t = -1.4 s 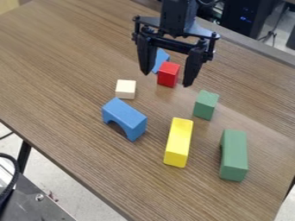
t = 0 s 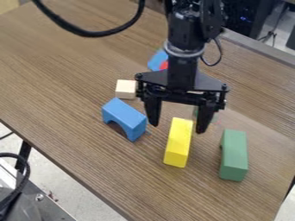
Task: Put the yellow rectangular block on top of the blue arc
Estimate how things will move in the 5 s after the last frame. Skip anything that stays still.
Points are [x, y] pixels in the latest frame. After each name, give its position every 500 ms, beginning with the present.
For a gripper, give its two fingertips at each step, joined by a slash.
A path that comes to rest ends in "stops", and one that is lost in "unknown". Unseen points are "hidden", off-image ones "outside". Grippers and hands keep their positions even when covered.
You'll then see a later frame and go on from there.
yellow rectangular block: [178, 142] [178, 142] [178, 142] [177, 140] [172, 131] [158, 103] [153, 94] [134, 103] [123, 104] [127, 103] [137, 102]
black robot gripper: [154, 126]/[200, 133] [157, 133]/[200, 142] [161, 140]/[202, 150] [164, 140]/[192, 147] [157, 132]/[187, 137] [143, 108]/[174, 106] [143, 101]/[169, 90] [126, 111]/[151, 97] [115, 113]/[138, 98] [121, 113]/[141, 96] [132, 110]/[151, 94]

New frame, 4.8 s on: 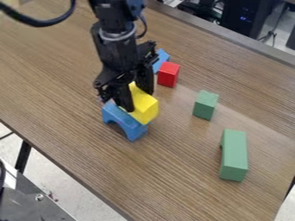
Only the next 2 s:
yellow rectangular block: [136, 102] [138, 101] [132, 100] [126, 100] [123, 102]
black robot gripper: [130, 111]/[149, 95] [133, 110]/[152, 93] [127, 108]/[146, 92] [121, 108]/[141, 93] [116, 110]/[141, 93]

